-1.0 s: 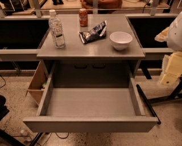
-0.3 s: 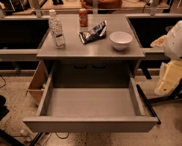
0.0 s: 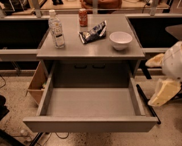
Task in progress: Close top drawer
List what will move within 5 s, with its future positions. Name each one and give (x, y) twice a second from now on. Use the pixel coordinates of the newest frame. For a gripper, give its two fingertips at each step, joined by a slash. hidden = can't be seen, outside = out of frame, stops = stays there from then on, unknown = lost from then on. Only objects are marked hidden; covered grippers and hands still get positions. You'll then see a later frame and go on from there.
grey top drawer: (91, 96) (91, 96) (91, 96) (91, 96) (91, 96) (91, 96) (91, 95) (91, 94) (91, 90) (91, 85) (91, 80)
robot gripper with yellow fingers: (146, 64)/(149, 104) (141, 101)/(142, 118) (135, 120)/(135, 128) (127, 129)/(127, 135) (119, 139)/(119, 142) (114, 134)/(114, 137) (109, 128)/(109, 131) (108, 126)/(108, 129) (107, 118)/(107, 121) (107, 110)/(107, 113) (107, 102)/(107, 104)

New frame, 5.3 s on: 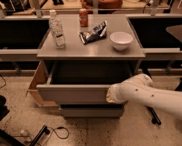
grey top drawer: (90, 77) (90, 74) (90, 72) (90, 70) (90, 69) (90, 69) (90, 67) stops
robot gripper with yellow fingers: (107, 96)/(107, 99) (108, 91)/(108, 94) (108, 87)/(108, 90) (108, 84)/(108, 87) (107, 83)/(108, 86) (107, 81)/(108, 91) (106, 77)/(111, 99) (106, 77)/(110, 98) (106, 80)/(109, 92) (114, 81)/(117, 94) (123, 82)/(126, 95)

